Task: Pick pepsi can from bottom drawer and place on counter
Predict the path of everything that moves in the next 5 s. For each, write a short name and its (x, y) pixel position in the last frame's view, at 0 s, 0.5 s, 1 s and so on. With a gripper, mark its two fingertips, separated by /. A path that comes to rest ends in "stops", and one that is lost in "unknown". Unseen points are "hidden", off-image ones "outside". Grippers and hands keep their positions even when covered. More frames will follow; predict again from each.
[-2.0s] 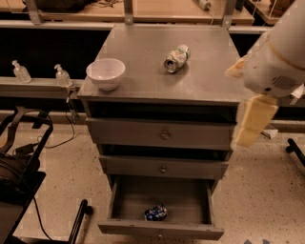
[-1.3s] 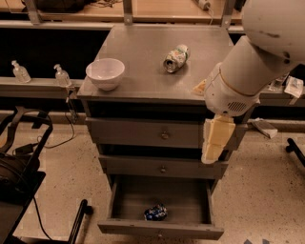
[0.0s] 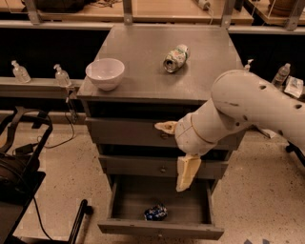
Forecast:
robot gripper with yellow fingers: (155, 126)/(180, 190) (154, 130)/(178, 192) (150, 139)/(175, 195) (145, 147)/(173, 198) (139, 154)/(168, 201) (132, 162)/(163, 205) (126, 170)/(159, 209) (123, 173)/(157, 211) (130, 167)/(155, 207) (129, 178)/(156, 214) (128, 184)/(156, 218)

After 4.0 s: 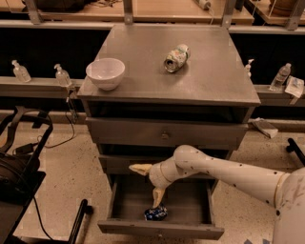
robot gripper with yellow fingers: (130, 167)/(155, 207) (129, 178)/(156, 214) (128, 184)/(156, 218) (128, 188)/(157, 221) (132, 194)/(160, 227) (138, 199)/(157, 227) (143, 198)/(158, 225) (147, 194)/(160, 221) (147, 193)/(160, 219) (147, 195)/(160, 220) (147, 196)/(159, 221)

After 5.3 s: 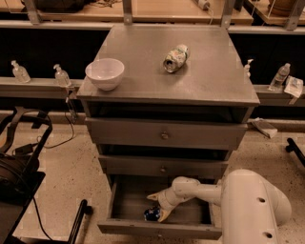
robot gripper with yellow fingers: (148, 197)/(159, 221) (147, 198)/(159, 221) (148, 201)/(157, 221) (147, 198)/(157, 222) (146, 195)/(157, 222) (146, 196)/(156, 223) (148, 204)/(157, 224) (148, 206)/(155, 222) (146, 205)/(155, 223) (147, 208)/(155, 223) (147, 210)/(156, 224)

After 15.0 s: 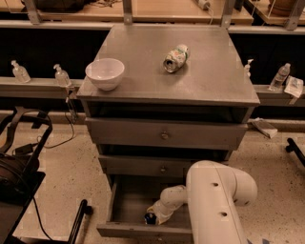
blue pepsi can: (155, 216) (155, 216) (155, 216) (154, 215) (154, 214) (154, 215) (155, 215) (154, 216) (154, 216) (152, 214) (150, 213)
robot gripper with yellow fingers: (147, 211)/(158, 224) (147, 211)/(158, 224) (147, 212)/(158, 224) (149, 205)/(159, 224) (158, 201)/(163, 224) (161, 193)/(165, 225) (159, 187)/(165, 225) (153, 188)/(162, 225) (148, 191)/(160, 225) (148, 201)/(155, 222) (144, 205)/(151, 220)

